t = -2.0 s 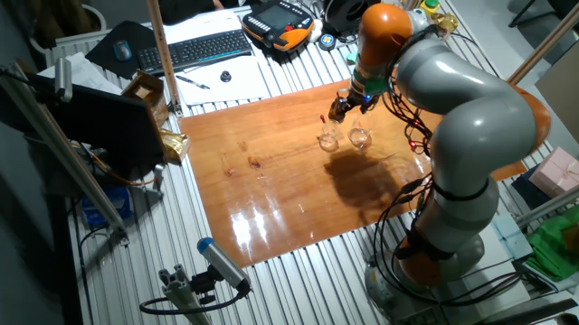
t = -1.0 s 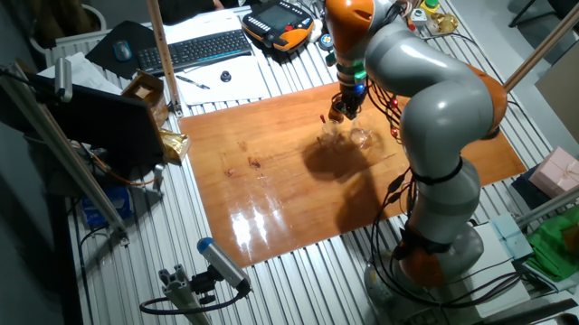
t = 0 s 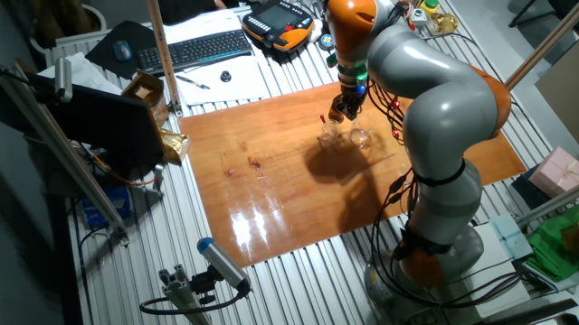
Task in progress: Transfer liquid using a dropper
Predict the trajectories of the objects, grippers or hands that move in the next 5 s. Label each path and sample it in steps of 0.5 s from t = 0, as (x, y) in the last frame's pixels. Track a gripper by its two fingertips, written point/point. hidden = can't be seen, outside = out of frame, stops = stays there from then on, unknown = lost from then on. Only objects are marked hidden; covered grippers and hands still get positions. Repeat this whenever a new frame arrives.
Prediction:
gripper: (350, 118)/(350, 118) (350, 118)/(350, 118) (350, 118)/(350, 118) (349, 118)/(349, 118) (343, 115)/(345, 114) (325, 117)/(334, 112) (318, 118)/(328, 113) (316, 118)/(325, 112) (316, 121)/(325, 115) (318, 121)/(322, 118) (320, 119)/(321, 118)

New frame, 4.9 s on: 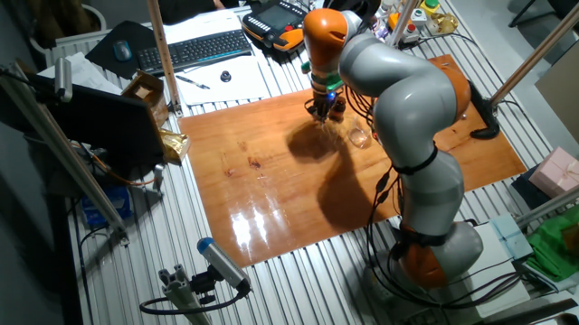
glass dropper with red bulb: (327, 129) (329, 126) (333, 118) (334, 111) (333, 108) (331, 107) (330, 107) (330, 107) (331, 106) (333, 102) (337, 94)
gripper: (320, 119)/(321, 119) (323, 115)/(323, 115) (329, 107)/(329, 107) (330, 97)/(330, 97) (330, 92)/(330, 92) (329, 92)/(330, 92) (328, 92)/(329, 91) (328, 92)/(329, 91) (328, 92)/(329, 92) (329, 90)/(330, 90) (336, 77)/(336, 77)

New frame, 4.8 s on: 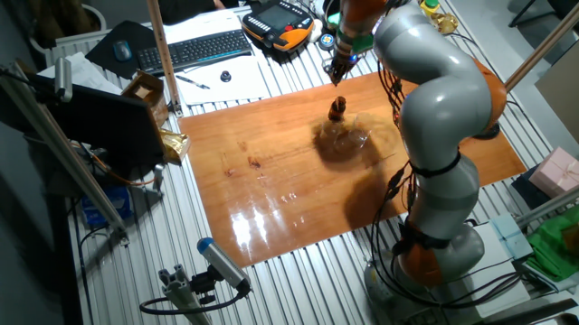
gripper: (334, 80)/(335, 80) (336, 75)/(337, 75) (336, 75)/(336, 74) (335, 81)/(335, 81) (336, 86)/(336, 86) (336, 87)/(336, 87) (335, 87)/(336, 86) (335, 87)/(336, 87) (335, 90)/(336, 90) stops

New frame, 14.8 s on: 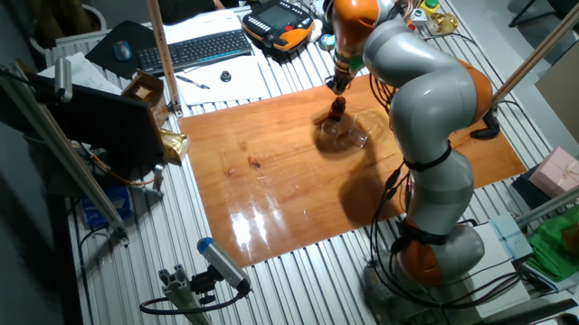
glass dropper with red bulb: (338, 102) (341, 95) (342, 91) (345, 90) (351, 95) (356, 101) (357, 108) (357, 112) (356, 116) (355, 120) (354, 123)
gripper: (336, 92)/(339, 91) (339, 85)/(341, 83) (340, 80)/(342, 79) (342, 80)/(344, 79) (348, 85)/(350, 84) (353, 92)/(355, 91) (354, 99)/(356, 98) (354, 101)/(356, 100) (353, 106)/(355, 104) (352, 109)/(354, 108) (351, 111)/(353, 110)

